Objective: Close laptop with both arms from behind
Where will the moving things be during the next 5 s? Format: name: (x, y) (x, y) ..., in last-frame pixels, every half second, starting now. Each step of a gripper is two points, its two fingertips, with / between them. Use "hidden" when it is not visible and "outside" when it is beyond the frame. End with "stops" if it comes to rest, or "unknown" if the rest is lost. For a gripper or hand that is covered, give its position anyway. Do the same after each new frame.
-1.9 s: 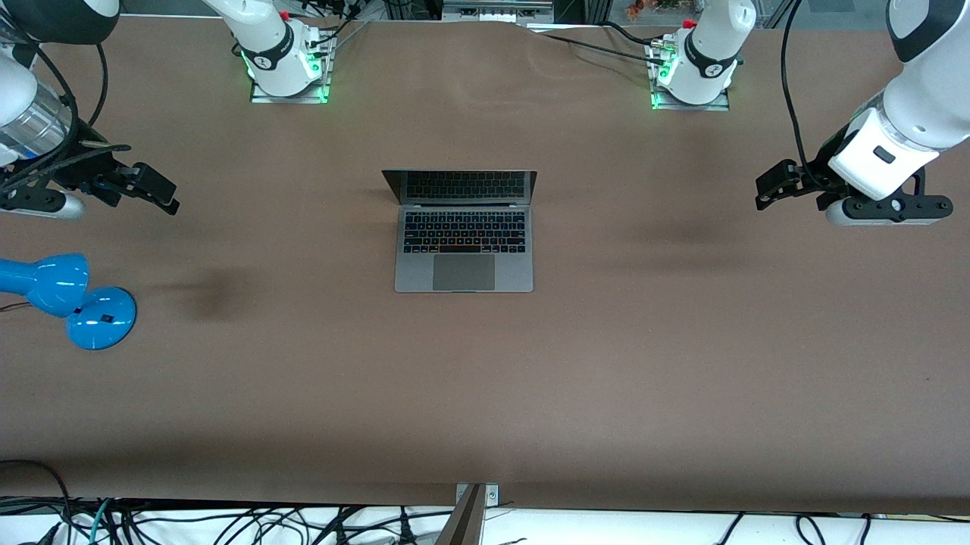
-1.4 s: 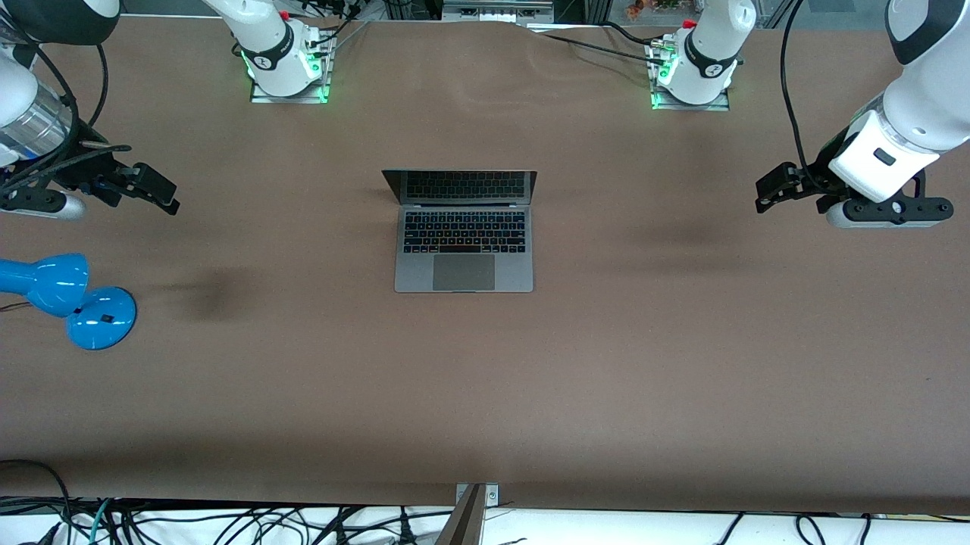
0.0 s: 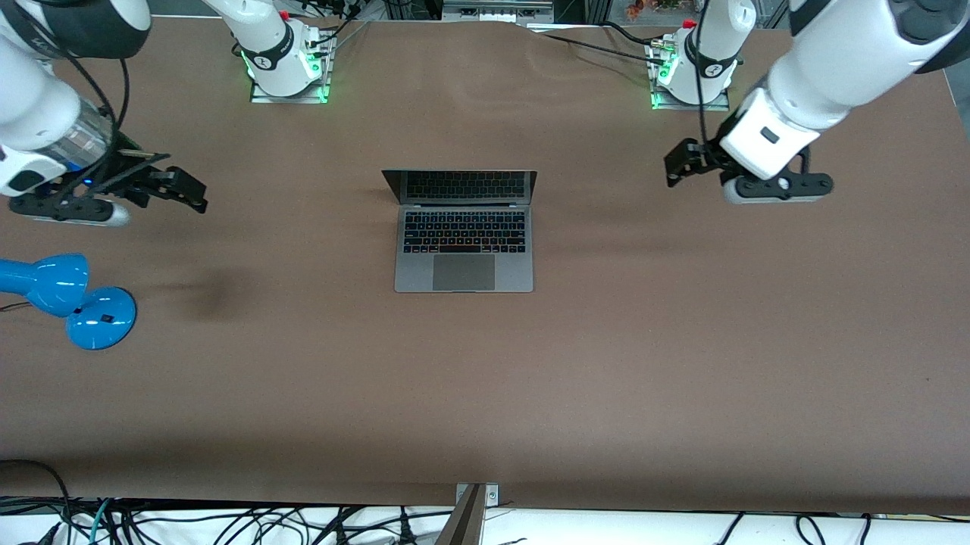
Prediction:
robot's left gripper: (670, 181)/(719, 180) (591, 145)/(631, 142) (562, 121)/(563, 121) (547, 129)/(547, 129) (527, 146)/(527, 146) (516, 162)/(516, 161) (520, 173)/(520, 173) (519, 182)/(519, 181) (519, 184)/(519, 184) (521, 191)/(521, 190) (521, 205)/(521, 205)
robot's right gripper: (149, 204)/(203, 209) (231, 194)/(284, 197) (296, 178)/(347, 179) (361, 156)/(398, 162) (399, 150)/(400, 151) (401, 141)/(401, 141) (398, 149)/(398, 149) (397, 170)/(397, 170) (400, 186)/(400, 186) (400, 202)/(400, 202) (399, 218)/(400, 218)

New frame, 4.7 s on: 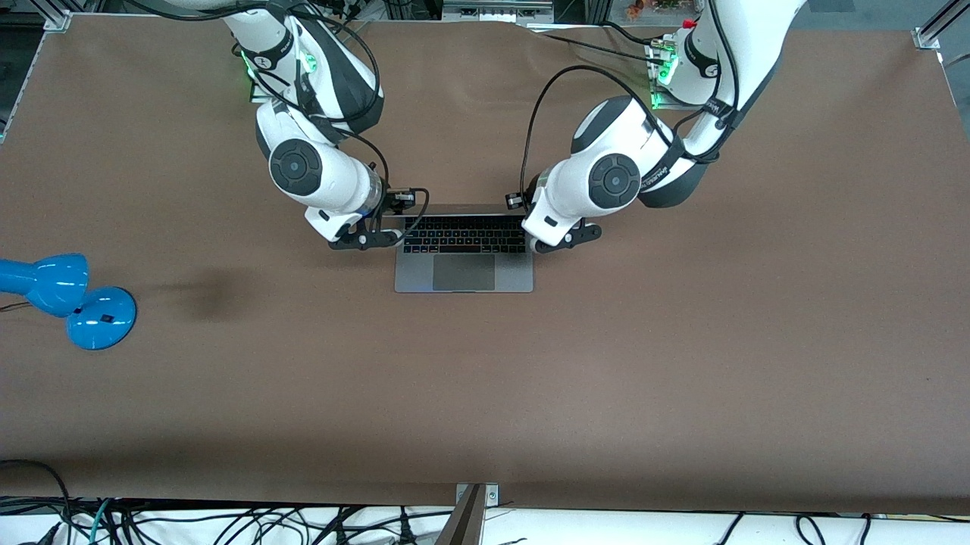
robot's left gripper: (522, 197)/(523, 197) (521, 209)/(521, 208) (523, 228)/(523, 228) (525, 247)/(525, 247) (526, 259)/(526, 259) (524, 263)/(524, 263) (524, 273)/(534, 270) (532, 273)/(570, 261) (586, 238)/(635, 231) (689, 239)/(745, 234) (763, 208)/(826, 207)
robot's right gripper: (398, 208)/(398, 208) (399, 224)/(399, 224) (397, 246)/(397, 246) (413, 265)/(414, 265) (412, 280)/(413, 280) (410, 283)/(411, 283) (408, 287)/(417, 286) (372, 282)/(412, 274) (282, 244)/(335, 237) (190, 203)/(251, 203) (132, 177)/(198, 180)

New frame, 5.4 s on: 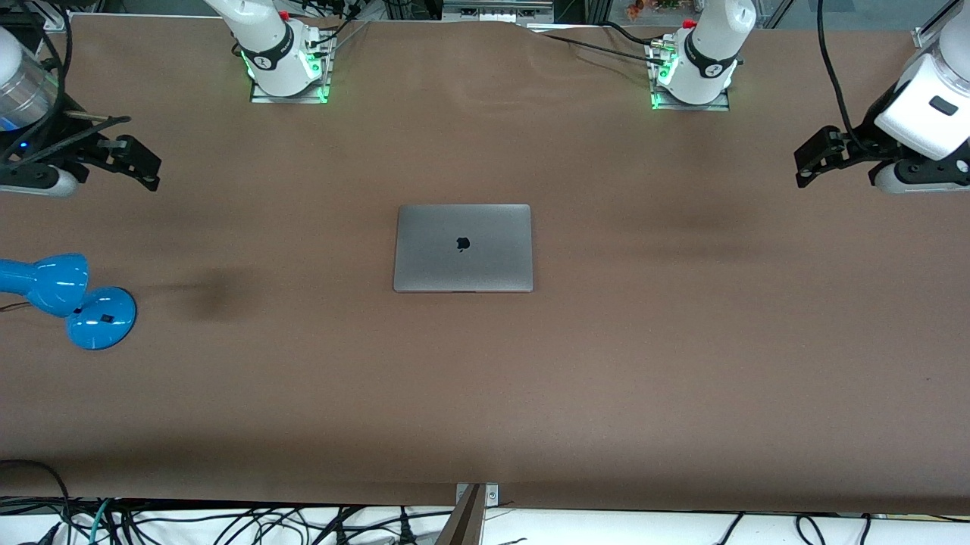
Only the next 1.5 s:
robot's left gripper: (800, 181)/(867, 178) (781, 179)/(845, 178) (769, 195)/(829, 194) (751, 195)/(810, 194)
robot's right gripper: (88, 179)/(153, 187) (112, 179)/(169, 185) stops

